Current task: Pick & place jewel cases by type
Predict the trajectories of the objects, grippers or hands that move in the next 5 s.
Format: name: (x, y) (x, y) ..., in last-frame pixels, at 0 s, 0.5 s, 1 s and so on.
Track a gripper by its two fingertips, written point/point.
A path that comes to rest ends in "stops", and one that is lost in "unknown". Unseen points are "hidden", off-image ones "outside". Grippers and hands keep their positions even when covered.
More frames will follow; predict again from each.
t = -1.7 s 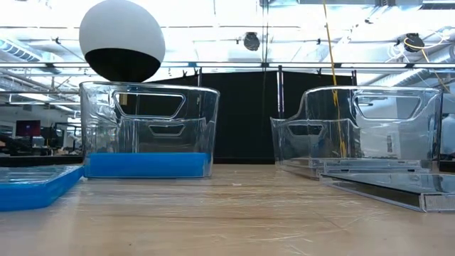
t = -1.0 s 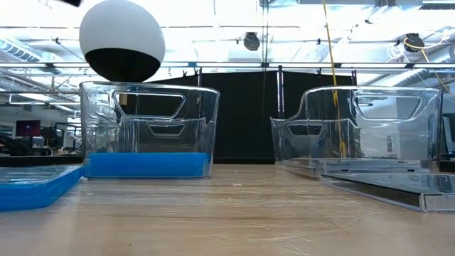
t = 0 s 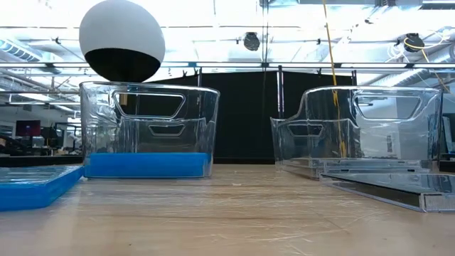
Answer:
left gripper: outside outside (86, 33)/(84, 31) (100, 58)/(97, 57) (109, 73)/(106, 71) (131, 62)/(129, 59) (173, 38)/(171, 34) (237, 51)/(238, 45) (292, 107)/(295, 100) (303, 90)/(306, 83) (304, 91)/(306, 84)
right gripper: outside outside (344, 22)/(346, 25) (342, 29)/(344, 32) (342, 30)/(344, 33) (343, 29)/(345, 32) (325, 9)/(327, 12) outside outside outside outside

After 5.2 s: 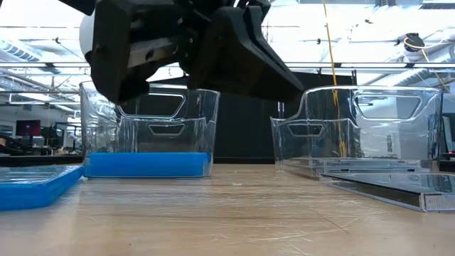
clear CD jewel case with black tray: (412, 187) (412, 187) (412, 187) (412, 187) (412, 187) (402, 188) (396, 189) (390, 189) (384, 190) (387, 192) (390, 194)
left gripper: (301, 96)/(304, 90) (304, 87)/(306, 80) (300, 112)/(304, 107) (331, 176)/(336, 172) (314, 191)/(320, 186) (325, 194)/(333, 188) (301, 191)/(309, 186) (278, 188)/(284, 184) (254, 186)/(259, 182) (270, 190)/(276, 186) (286, 195)/(293, 190)

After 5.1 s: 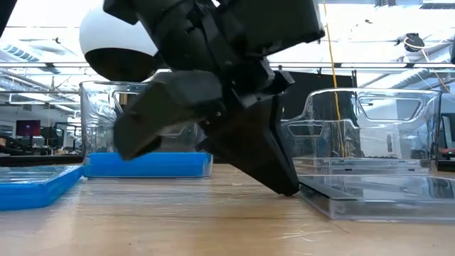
clear CD jewel case with black tray: (391, 194) (398, 202) (391, 203) (391, 198) (391, 190) (386, 172) (382, 133) (405, 95) (437, 72) (435, 77) (437, 85)
left gripper: (289, 196)/(296, 191) (279, 208)/(289, 201) (262, 201)/(271, 188) (263, 199)/(279, 178) (270, 192)/(290, 164) (297, 171)/(311, 141) (310, 141)/(321, 101) (324, 95)/(334, 51) (339, 55)/(349, 13) (334, 57)/(347, 13) (311, 50)/(323, 0)

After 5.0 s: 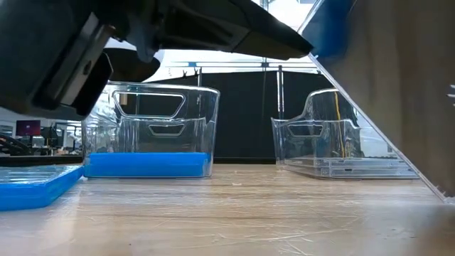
clear CD jewel case with black tray: (437, 85) (436, 82) (419, 85) (403, 106) (404, 112) (400, 146) (391, 196) stops
left gripper: (311, 50)/(323, 0) (313, 46)/(323, 0) (292, 34)/(304, 5) (285, 65)/(296, 26) (291, 72)/(301, 33) (299, 81)/(307, 42) (295, 105)/(306, 68) (271, 152)/(293, 117) (247, 199)/(279, 166) (261, 190)/(291, 156) (306, 201)/(332, 164)

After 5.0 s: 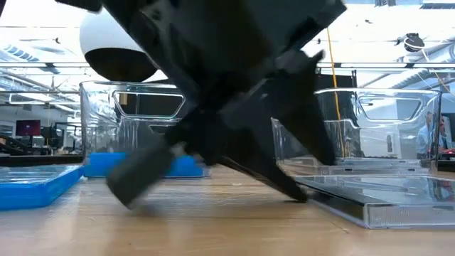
clear CD jewel case with black tray: (391, 196) (387, 196) (384, 196) (387, 178) (409, 115) (442, 101) (428, 99) (415, 99) (402, 100) (387, 101) (376, 109)
left gripper: (306, 201)/(332, 164) (288, 201)/(316, 167) (284, 199)/(310, 160) (292, 168)/(309, 130) (331, 72)/(336, 43) (395, 31)/(389, 5) (408, 52)/(404, 25) (387, 45)/(387, 17) (365, 33)/(368, 6) (345, 23)/(352, 0) (331, 29)/(341, 9)

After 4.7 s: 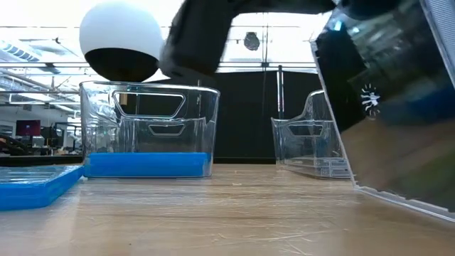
clear CD jewel case with black tray: (378, 102) (375, 114) (369, 113) (357, 92) (346, 72) (338, 36) (345, 1) hidden hidden hidden hidden
left gripper: (335, 7)/(345, 0) (329, 44)/(339, 16) (318, 60)/(327, 23) (301, 47)/(309, 17) (283, 34)/(290, 11) (260, 11)/(267, 3) outside outside outside outside outside

